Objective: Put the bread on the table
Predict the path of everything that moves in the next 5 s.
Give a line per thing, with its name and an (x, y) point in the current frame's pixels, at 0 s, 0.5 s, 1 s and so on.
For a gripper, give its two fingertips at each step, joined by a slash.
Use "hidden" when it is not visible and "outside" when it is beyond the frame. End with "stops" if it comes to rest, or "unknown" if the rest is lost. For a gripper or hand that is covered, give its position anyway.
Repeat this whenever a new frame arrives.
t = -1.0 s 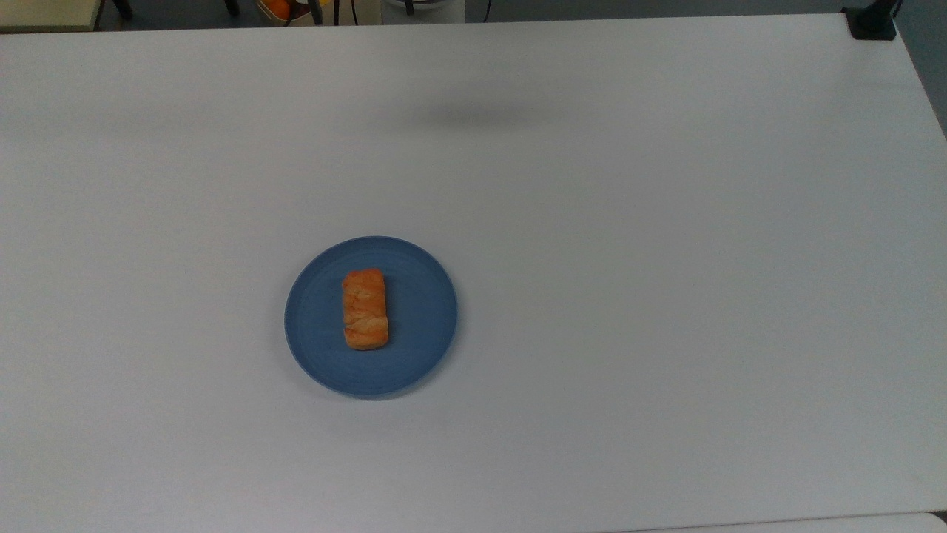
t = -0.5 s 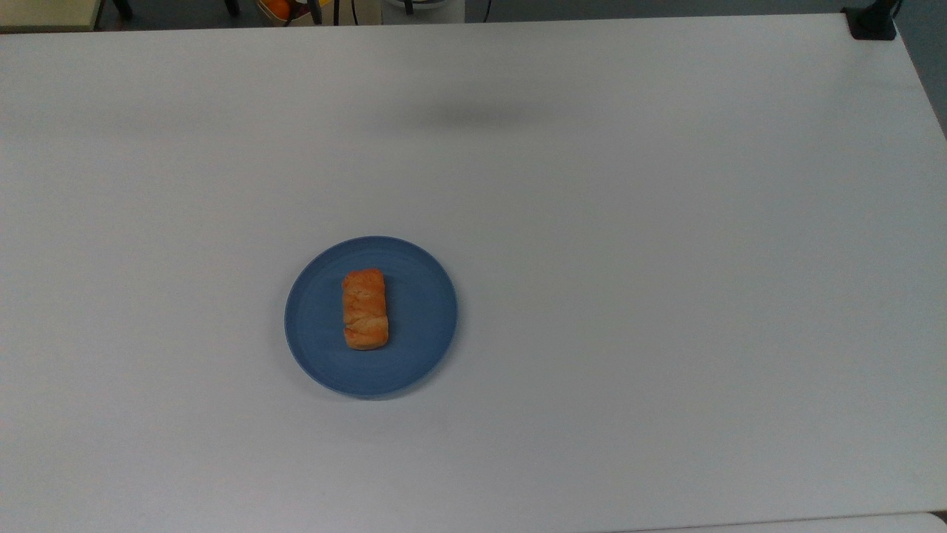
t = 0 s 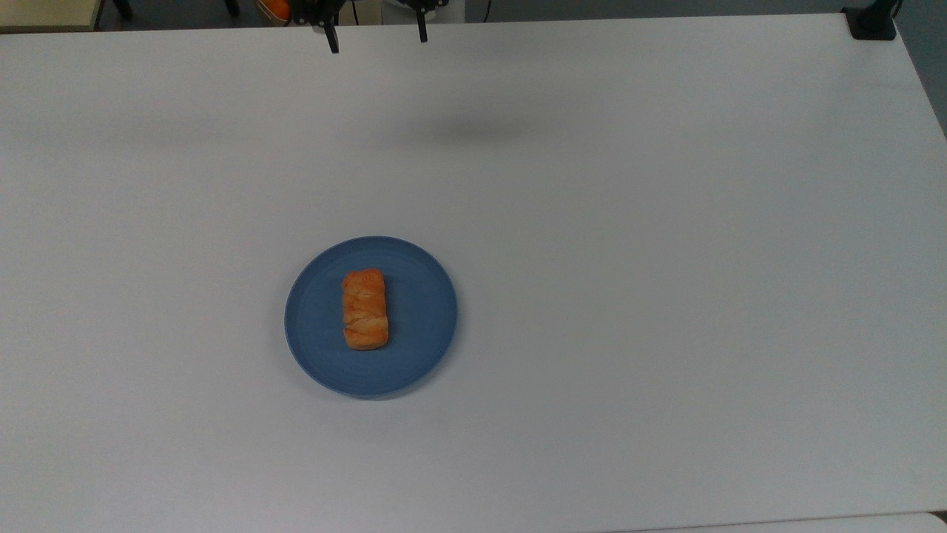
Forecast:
golden-brown bread: (365, 309) (365, 309) (365, 309) (365, 309) (365, 309) (365, 310) (365, 311) (359, 294) (343, 244) (342, 141) (352, 75)
gripper: (339, 50)/(419, 40) (327, 159)/(407, 152) (330, 221)/(405, 219) (337, 272)/(407, 272) (333, 300)/(401, 303) (335, 307)/(394, 309) (355, 312)/(374, 313) (349, 308)/(370, 308) (330, 246)/(352, 247) (330, 139)/(354, 141) (340, 73)/(363, 74)

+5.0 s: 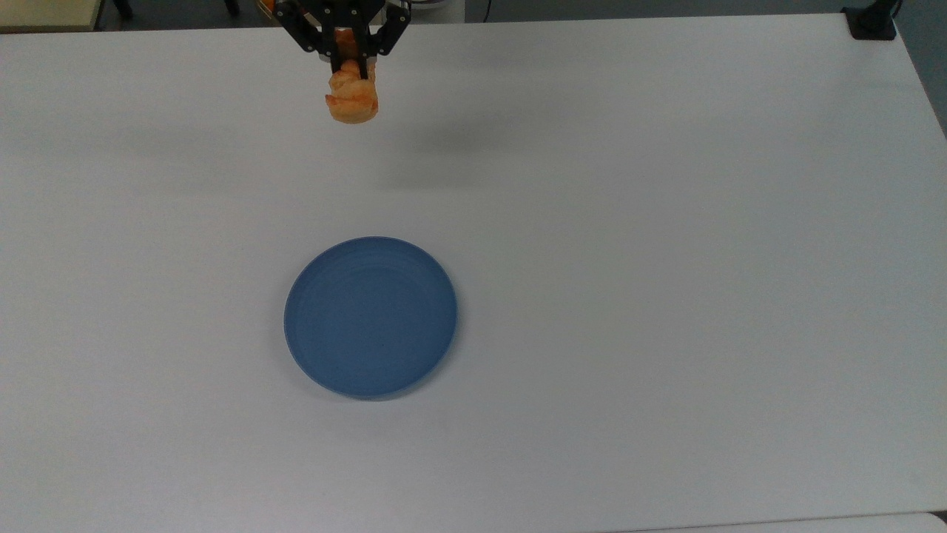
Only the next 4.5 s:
golden-brown bread: (351, 77) (363, 44) (385, 67) (397, 111) (398, 135) stops
gripper: (340, 76)/(362, 77) (353, 45)/(373, 44) (378, 70)/(396, 68) (386, 115)/(403, 113) (381, 138)/(412, 137) (366, 131)/(425, 131) (348, 80)/(418, 81) outside (330, 14)/(413, 11) (314, 49)/(397, 41)

